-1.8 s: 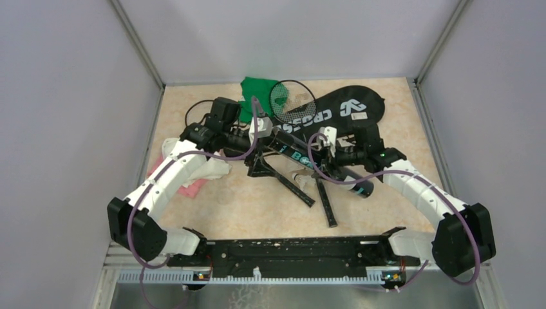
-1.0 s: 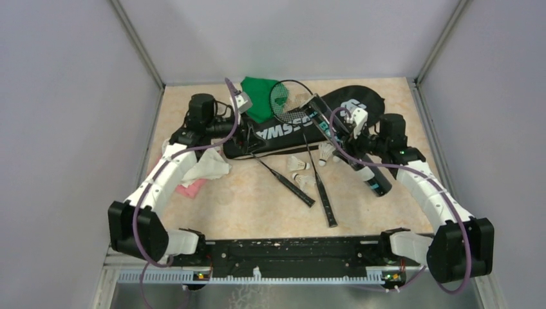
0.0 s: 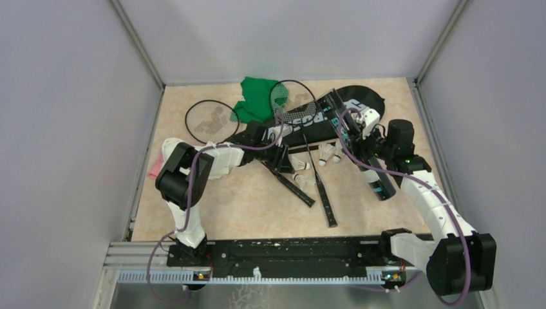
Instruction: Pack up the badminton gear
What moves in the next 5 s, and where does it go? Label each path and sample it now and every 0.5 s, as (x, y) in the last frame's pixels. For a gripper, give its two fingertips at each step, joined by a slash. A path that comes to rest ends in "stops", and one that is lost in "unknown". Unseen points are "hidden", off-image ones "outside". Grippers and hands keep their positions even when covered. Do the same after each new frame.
black shuttlecock tube: (357, 145) (357, 146) (357, 146) (349, 153) (341, 159) (334, 166) (331, 166) (331, 165) (332, 165) (333, 164) (344, 155)
white shuttlecock: (298, 164) (299, 165) (299, 162) (290, 152) (280, 143) (271, 133) (278, 138) (283, 141) hidden hidden hidden
robot's left gripper: (291, 169)/(295, 172) (296, 166)/(297, 167) (296, 162)/(296, 162) (272, 140)/(272, 140) (263, 134)/(263, 134) (262, 138)/(262, 138) (278, 149)/(278, 150) (279, 147)/(278, 163) (290, 152)/(287, 170) (285, 144)/(284, 169) (264, 124)/(270, 148)
robot's right gripper: (344, 148)/(357, 137) (343, 149)/(356, 139) (342, 149)/(355, 139) (339, 167)/(346, 152) (329, 184)/(331, 167) (325, 177)/(328, 161) (322, 175)/(324, 159) (322, 174)/(324, 157) (321, 175)/(324, 159) (322, 173)/(325, 157) (330, 161)/(338, 147)

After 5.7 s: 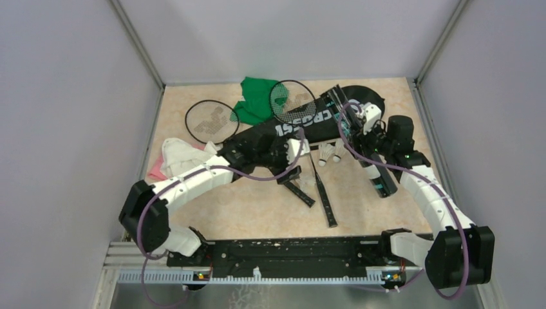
black shuttlecock tube: (360, 143) (361, 143) (362, 143) (362, 143) (358, 144) (346, 151) (329, 161) (325, 165) stops
white shuttlecock: (302, 180) hidden hidden hidden (278, 141) (253, 120) (260, 124) (271, 129) (275, 132) (274, 134) (279, 140)
robot's left gripper: (294, 156)/(299, 177) (310, 173)/(313, 187) (306, 174)/(307, 180) (303, 170)/(303, 170) (279, 137)/(279, 137) (249, 114)/(249, 114) (259, 118)/(259, 118) (273, 125)/(273, 125) (279, 126)/(280, 128) (277, 128)/(279, 134) (287, 131)/(290, 143)
robot's right gripper: (347, 144)/(360, 134) (349, 144)/(363, 135) (348, 144)/(362, 135) (347, 145)/(361, 135) (344, 147)/(357, 136) (333, 161)/(341, 147) (320, 172)/(322, 156) (316, 175)/(317, 159) stops

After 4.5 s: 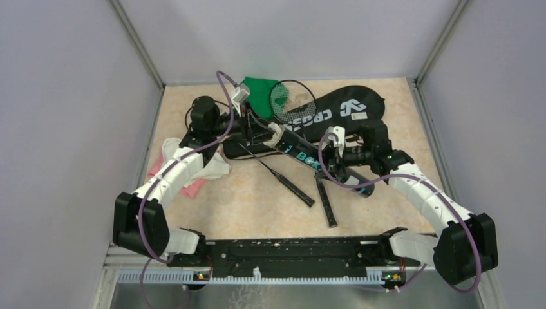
black shuttlecock tube: (322, 162) (324, 166) (327, 164) (330, 160) (330, 160) (332, 159) (343, 150) (366, 136) (376, 133) stops
white shuttlecock: (274, 134) (280, 141) (280, 137) (286, 132) hidden hidden hidden hidden hidden hidden hidden
robot's left gripper: (277, 128)/(279, 134) (287, 131)/(290, 144) (279, 126)/(284, 142) (267, 120)/(270, 139) (284, 133)/(282, 153) (300, 144)/(295, 166) (276, 112)/(278, 135) (283, 109)/(289, 125) (320, 130)/(325, 144) (331, 142)/(335, 155) (328, 151)/(329, 159)
robot's right gripper: (314, 174)/(316, 157) (315, 177)/(316, 160) (317, 174)/(319, 157) (321, 170)/(324, 153) (321, 171)/(324, 154) (321, 170)/(325, 154) (330, 157)/(338, 143) (352, 138)/(366, 130) (365, 132)/(381, 126) stops

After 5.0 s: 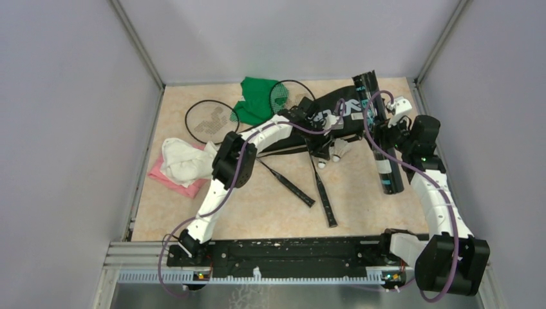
black shuttlecock tube: (378, 132) (377, 133) (375, 135) (365, 138) (355, 141) (344, 150) (334, 159) stops
white shuttlecock: (323, 156) (323, 154) (318, 148) (299, 129) (280, 111) (273, 107) (276, 113) (288, 127) (289, 130) hidden hidden
robot's left gripper: (328, 150)/(330, 159) (326, 154)/(327, 159) (326, 153)/(326, 154) (316, 134)/(316, 134) (280, 105)/(280, 105) (273, 111)/(273, 111) (278, 117)/(278, 117) (290, 131)/(290, 136) (289, 134)/(289, 147) (303, 146)/(300, 162) (302, 144)/(299, 166)
robot's right gripper: (366, 133)/(382, 126) (365, 133)/(381, 127) (365, 134)/(380, 127) (362, 135)/(377, 127) (345, 145)/(355, 133) (334, 159)/(340, 143) (324, 170)/(328, 153) stops

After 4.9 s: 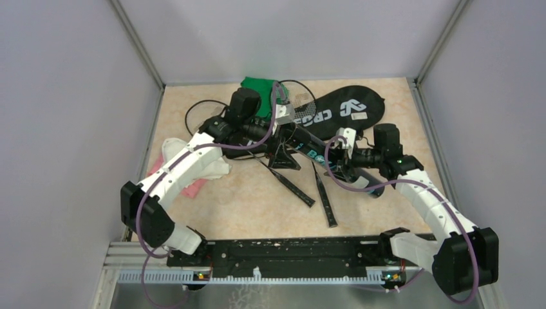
black shuttlecock tube: (335, 162) (337, 159) (356, 144) (371, 135) (376, 135) (378, 137) (379, 138) (378, 138) (378, 138) (376, 141) (360, 151)
white shuttlecock: hidden hidden (340, 150) (340, 150) (340, 151) (340, 151) (339, 154) (335, 158) (333, 158) (319, 145) (291, 118)
robot's left gripper: (304, 146)/(301, 167) (288, 127)/(288, 149) (273, 101)/(280, 119) (292, 114)/(299, 126) (324, 124)/(330, 134) (341, 135)/(346, 145) (344, 146)/(346, 153) (339, 150)/(340, 154) (336, 155)/(336, 155) (320, 139)/(320, 139) (288, 112)/(288, 112)
robot's right gripper: (324, 171)/(328, 155) (326, 167)/(332, 152) (344, 147)/(356, 136) (361, 133)/(376, 126) (366, 136)/(382, 129) (367, 137)/(383, 130) (365, 139)/(380, 131) (365, 139)/(379, 132) (364, 140)/(379, 132) (364, 141)/(378, 132) (349, 155)/(359, 143)

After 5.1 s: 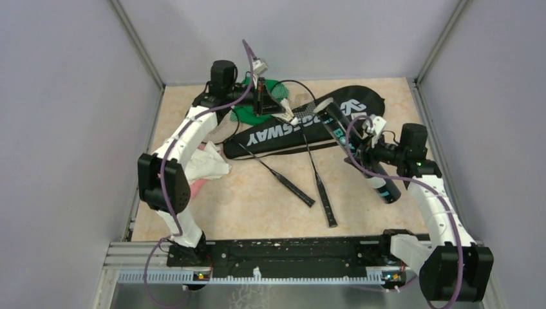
black shuttlecock tube: (358, 152) (347, 156) (338, 160) (338, 160) (338, 160) (338, 161) stops
white shuttlecock: (288, 114) (285, 118) (284, 121) (287, 124) (289, 127) (292, 129) (293, 131) (292, 133) (291, 135) hidden hidden
robot's left gripper: (286, 110)/(286, 110) (278, 106)/(278, 106) (283, 122)/(283, 122) (290, 129)/(290, 129) (292, 131)/(292, 131) (291, 136)/(291, 136) (296, 136)/(296, 141) (292, 129)/(292, 146) (296, 138)/(293, 158) (307, 150)/(303, 171) (304, 147)/(300, 171)
robot's right gripper: (346, 157)/(355, 144) (333, 167)/(338, 151) (328, 170)/(332, 153) (327, 167)/(331, 151) (327, 167)/(332, 151) (327, 169)/(331, 152) (327, 171)/(330, 155) stops

